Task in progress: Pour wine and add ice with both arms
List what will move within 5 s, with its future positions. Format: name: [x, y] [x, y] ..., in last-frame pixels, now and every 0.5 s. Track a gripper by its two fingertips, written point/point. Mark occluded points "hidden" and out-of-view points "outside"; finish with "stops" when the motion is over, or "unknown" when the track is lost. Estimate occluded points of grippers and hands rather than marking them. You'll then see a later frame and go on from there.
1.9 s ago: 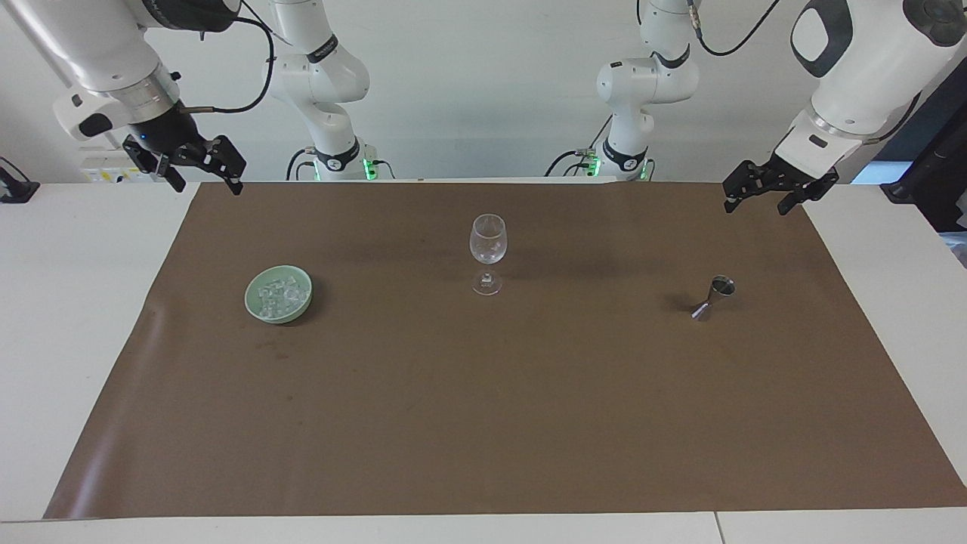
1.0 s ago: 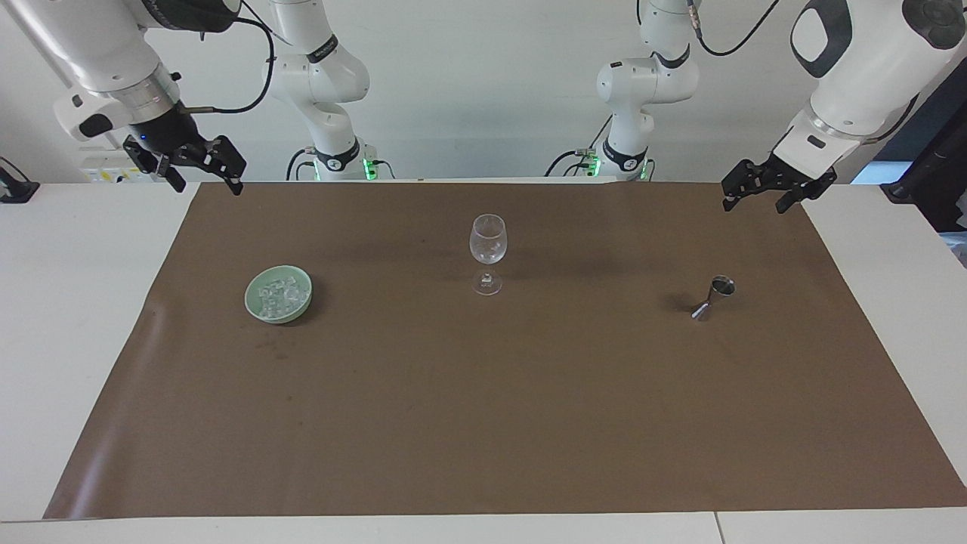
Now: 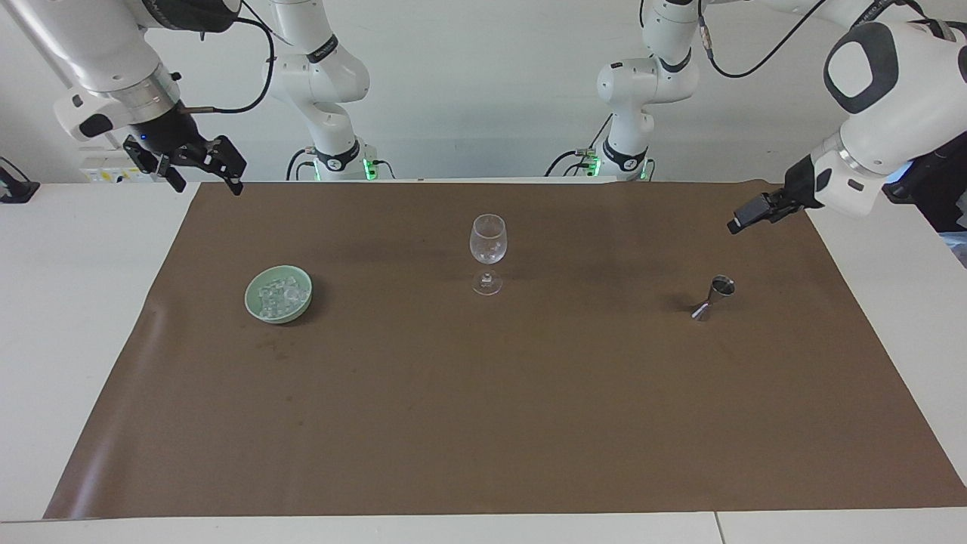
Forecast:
metal jigger: [713, 298] [713, 298] [713, 298] [713, 298] [713, 298] [713, 298] [713, 298] [713, 298] [712, 298] [711, 287] [690, 258]
robot's left gripper: [735, 231]/[770, 220] [776, 281]/[779, 249] [782, 309]/[771, 272] [762, 316]/[742, 282] [737, 312]/[714, 278] [730, 326]/[704, 293] [723, 319]/[697, 288] [726, 320]/[698, 289] [711, 313]/[701, 301] [711, 302]/[705, 295] [680, 267]/[676, 259]

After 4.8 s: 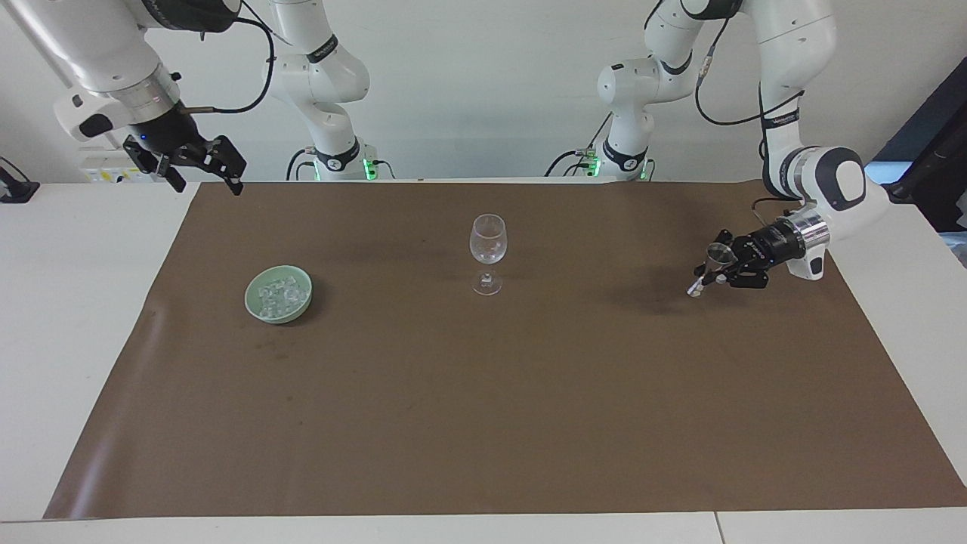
metal jigger: [710, 269] [648, 234] [573, 224] [536, 221] [529, 222] [523, 228] [522, 229] [521, 228] [519, 225] [513, 220] [525, 226]
robot's left gripper: [703, 281]/[697, 273] [640, 245]/[637, 237] [566, 237]/[565, 228] [533, 233]/[533, 225] [527, 235]/[528, 227] [520, 239]/[521, 232] [526, 243]/[527, 236] [521, 239]/[523, 233] [520, 234]/[524, 228] [515, 229]/[519, 224] [525, 234]/[529, 228]
robot's right gripper: [183, 188]/[237, 191] [184, 192]/[237, 195] [218, 240]/[265, 241] [249, 275]/[286, 273] [259, 288]/[289, 286] [272, 294]/[296, 291] [278, 291]/[300, 289] stops

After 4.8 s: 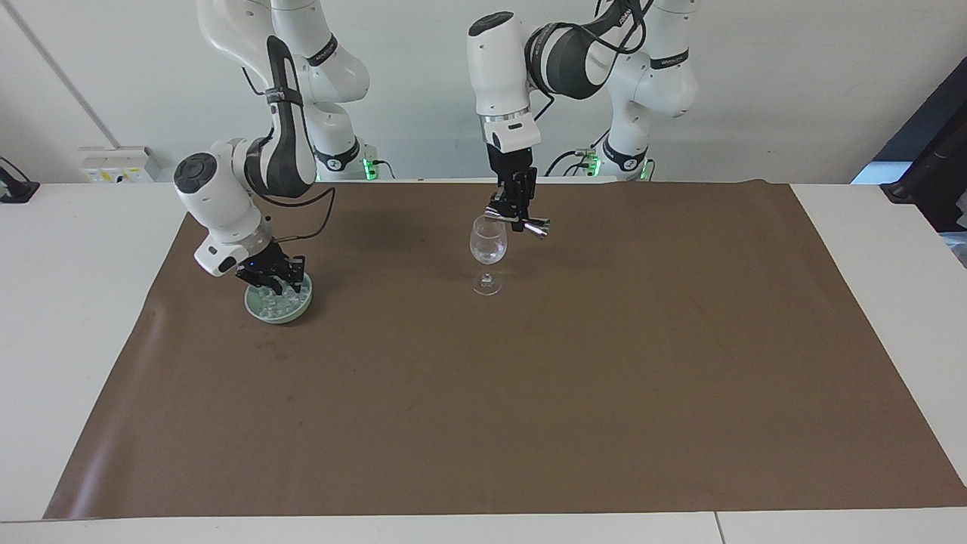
metal jigger: [517, 222] [535, 232] [575, 244] [637, 261] [699, 288] [725, 306] stops
clear ice cube: [289, 292] [288, 292] [285, 292] [301, 268] [404, 238] [474, 227] [492, 225] [488, 234] [488, 249] stops
robot's left gripper: [519, 231]/[523, 226] [537, 241]/[539, 235] [567, 254]/[568, 246] [638, 275]/[635, 267] [696, 302]/[691, 294] [728, 327]/[721, 319] [728, 326]/[721, 318] [722, 323]/[714, 313] [745, 324]/[720, 292] [770, 316]/[759, 285] [780, 296]/[793, 278]
robot's right gripper: [281, 293]/[298, 290] [281, 293]/[297, 291] [284, 293]/[294, 292] [275, 274]/[286, 273] [414, 226]/[425, 226] [492, 229]/[503, 228] [488, 221]/[499, 221] [481, 220]/[495, 221] [475, 216]/[505, 216] [412, 241]/[456, 247] [289, 242]/[335, 248]

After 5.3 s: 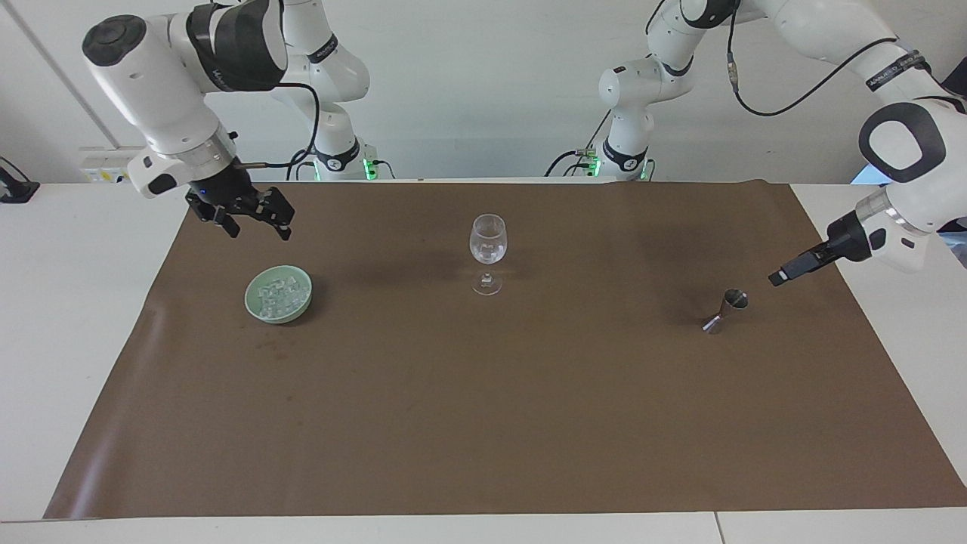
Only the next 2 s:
robot's left gripper: [775, 281]/[801, 269] [741, 256]/[784, 251] [729, 226]/[776, 224] [739, 207]/[788, 205] [737, 206]/[785, 205]
robot's right gripper: [238, 234]/[286, 237] [194, 203]/[245, 205] [180, 185]/[233, 187] stops

